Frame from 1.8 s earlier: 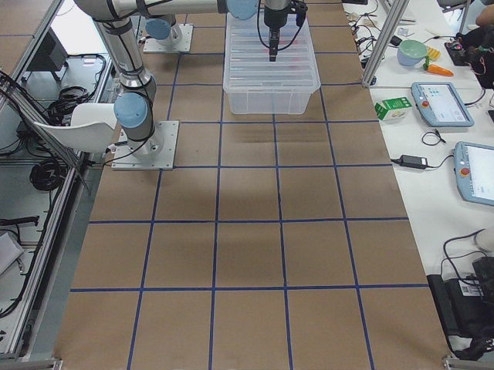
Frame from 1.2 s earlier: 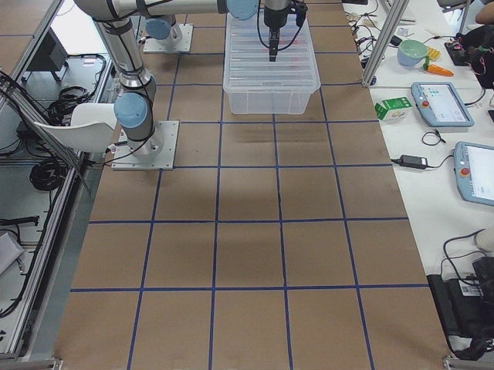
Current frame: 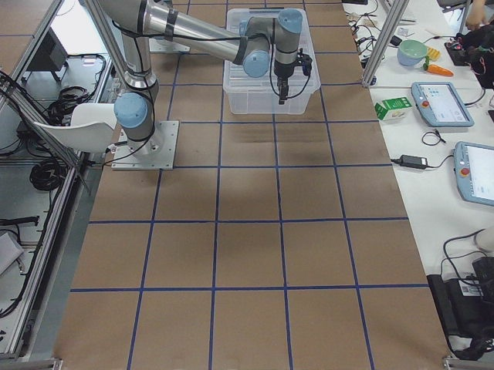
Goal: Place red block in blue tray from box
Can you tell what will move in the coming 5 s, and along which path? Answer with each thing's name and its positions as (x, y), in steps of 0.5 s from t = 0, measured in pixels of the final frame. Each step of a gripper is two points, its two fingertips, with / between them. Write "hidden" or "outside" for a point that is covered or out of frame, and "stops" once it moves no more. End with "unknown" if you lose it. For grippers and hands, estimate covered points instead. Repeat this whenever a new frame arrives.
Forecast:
clear plastic box lid: (271, 51) (272, 55) (272, 58) (273, 62) (273, 66) (273, 70) (272, 73) (272, 78) (271, 82) (271, 86) (271, 87)
robot's left gripper: outside outside outside outside outside outside outside outside outside outside/(269, 2) (272, 5)/(273, 13)
robot's right gripper: (280, 88)/(281, 103) (282, 92)/(283, 107) (282, 98)/(285, 114) (282, 104)/(286, 119) (282, 108)/(286, 124) (284, 113)/(288, 129) (284, 117)/(289, 133) (283, 124)/(288, 140) (282, 127)/(288, 143) (281, 132)/(286, 149) (281, 130)/(286, 148)

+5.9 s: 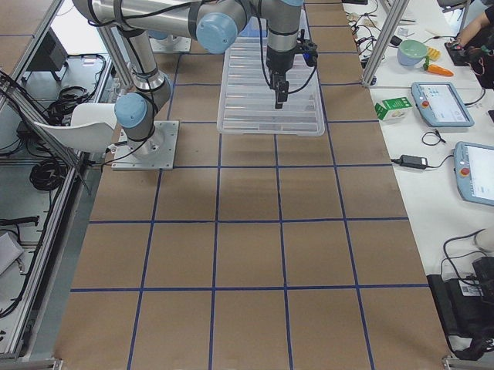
robot's left gripper: (268, 31)/(268, 38) (267, 37)/(267, 44) (266, 41)/(266, 48) (267, 43)/(267, 50) (267, 45)/(267, 51) (269, 46)/(269, 49) (275, 32)/(275, 36) (280, 2)/(280, 6) outside outside (271, 7)/(272, 10)
robot's right gripper: (273, 90)/(278, 108) (269, 74)/(271, 93) (275, 54)/(274, 71) (276, 50)/(274, 66) (276, 47)/(275, 64) (278, 47)/(277, 63) (278, 56)/(280, 72) (272, 83)/(278, 102) (267, 112)/(272, 133) (269, 141)/(274, 162) (269, 140)/(271, 160)

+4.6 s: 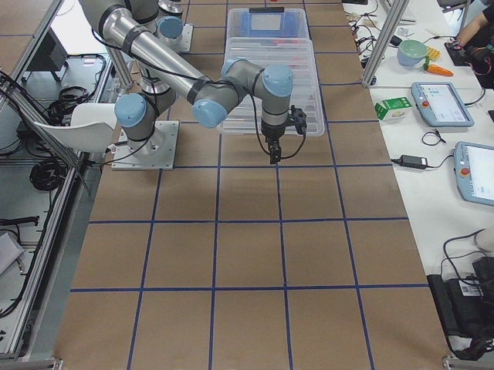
clear plastic box lid: (271, 87) (272, 83) (273, 79) (273, 67) (272, 56) (271, 51) stops
robot's left gripper: outside (271, 9)/(271, 12) (268, 18)/(269, 21) (268, 20)/(268, 23) (271, 11)/(273, 19) outside/(278, 0) outside outside outside stops
robot's right gripper: (269, 143)/(273, 163) (269, 139)/(271, 158) (273, 127)/(274, 146) (276, 112)/(275, 130) (276, 95)/(276, 112) (278, 91)/(279, 106) (282, 80)/(284, 96) (270, 57)/(271, 73) (266, 45)/(267, 61) (268, 42)/(270, 58) (269, 41)/(271, 57)

